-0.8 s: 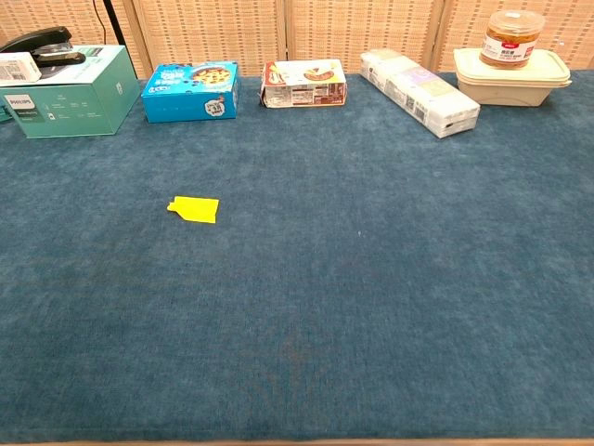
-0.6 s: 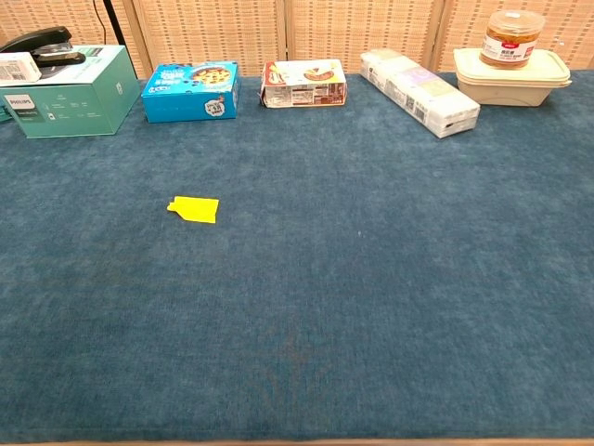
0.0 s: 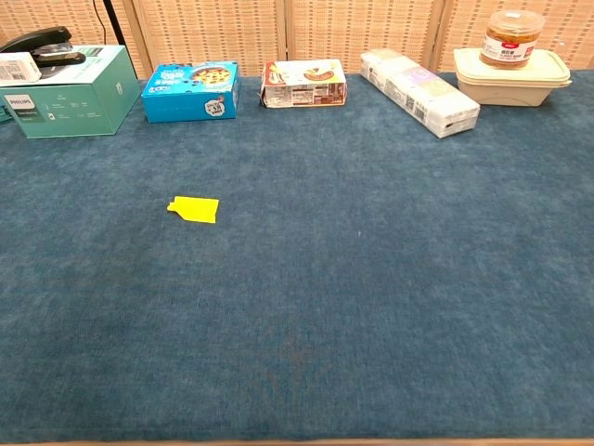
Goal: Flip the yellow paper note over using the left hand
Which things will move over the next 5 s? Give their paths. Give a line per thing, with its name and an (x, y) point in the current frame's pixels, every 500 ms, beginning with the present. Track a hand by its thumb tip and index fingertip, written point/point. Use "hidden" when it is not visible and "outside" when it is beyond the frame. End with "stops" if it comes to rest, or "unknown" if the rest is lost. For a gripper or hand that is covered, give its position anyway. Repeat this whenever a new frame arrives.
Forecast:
yellow paper note with white back: (195, 209) (195, 209) (195, 209) (195, 209) (195, 209) (195, 209) (196, 209) (197, 209) (198, 208) (200, 204) (206, 200)
silver and black robot left hand: outside outside (49, 172)/(64, 145) (122, 194)/(134, 174) (153, 210)/(163, 193) (172, 213)/(179, 202) (177, 211)/(180, 204) (177, 209)/(178, 204) (180, 205)/(181, 199) (189, 198)/(191, 193) (205, 196)/(208, 192)

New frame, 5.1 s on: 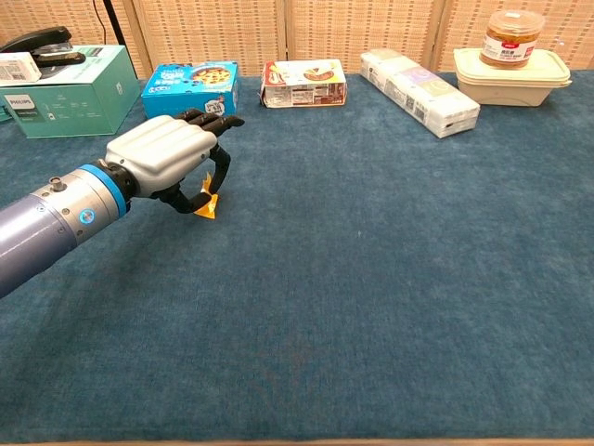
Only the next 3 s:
yellow paper note with white back: (208, 199) (224, 193) (260, 197) (199, 174) (162, 175) (154, 201) (166, 203)
silver and black robot left hand: (209, 196)/(212, 191) (230, 190)/(233, 186) (249, 182)/(251, 177) (182, 161)/(185, 155) (143, 163)/(145, 156) (134, 164)/(165, 109) (24, 164)/(26, 45)

